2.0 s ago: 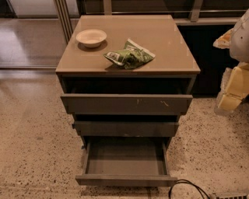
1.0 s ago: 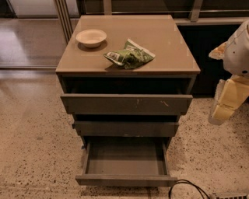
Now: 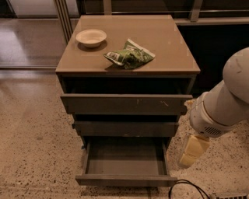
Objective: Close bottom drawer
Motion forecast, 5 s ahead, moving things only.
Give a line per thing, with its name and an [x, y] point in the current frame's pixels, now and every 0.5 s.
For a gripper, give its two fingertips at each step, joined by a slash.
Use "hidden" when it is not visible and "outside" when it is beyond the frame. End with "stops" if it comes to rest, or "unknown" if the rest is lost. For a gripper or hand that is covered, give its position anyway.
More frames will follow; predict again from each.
robot gripper with yellow fingers: [185, 103]/[181, 166] [185, 106]/[180, 168] [184, 113]/[174, 174] [171, 132]/[163, 186] [158, 150]/[153, 197] [156, 153]/[151, 197] [151, 162]/[145, 197] [146, 169]/[140, 197] [142, 171]/[137, 197] [140, 174]/[135, 197] [137, 178]/[132, 197]

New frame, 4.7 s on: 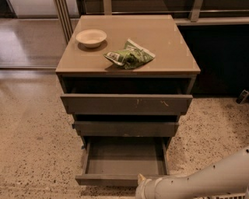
gray cabinet drawer: [126, 159] [126, 159] [126, 159] [126, 159] [126, 159] [126, 159] [126, 159] [126, 159] [126, 159] [126, 159] [126, 152]
robot gripper with yellow fingers: [139, 175]/[134, 197] [136, 180]/[131, 197] [132, 185]/[128, 197] [130, 188]/[129, 197] [125, 195]/[129, 197] [121, 195]/[125, 197] [118, 195]/[121, 197] [115, 193]/[118, 197] [114, 189]/[117, 192] [113, 185]/[116, 187] [114, 176]/[116, 179]

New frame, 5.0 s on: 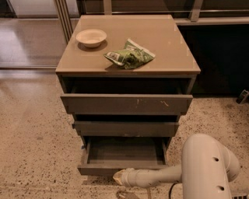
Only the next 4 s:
gray cabinet drawer: [126, 152] [126, 152] [126, 149] [126, 146] [126, 146] [126, 143] [126, 141] [126, 141] [126, 139]
robot gripper with yellow fingers: [114, 176]/[116, 179] [114, 172]/[116, 175] [113, 167]/[116, 169] [113, 162]/[116, 165] [114, 161]/[116, 164] [116, 158]/[118, 161] [117, 155]/[119, 157] [118, 155]/[120, 157] [119, 154]/[121, 156]

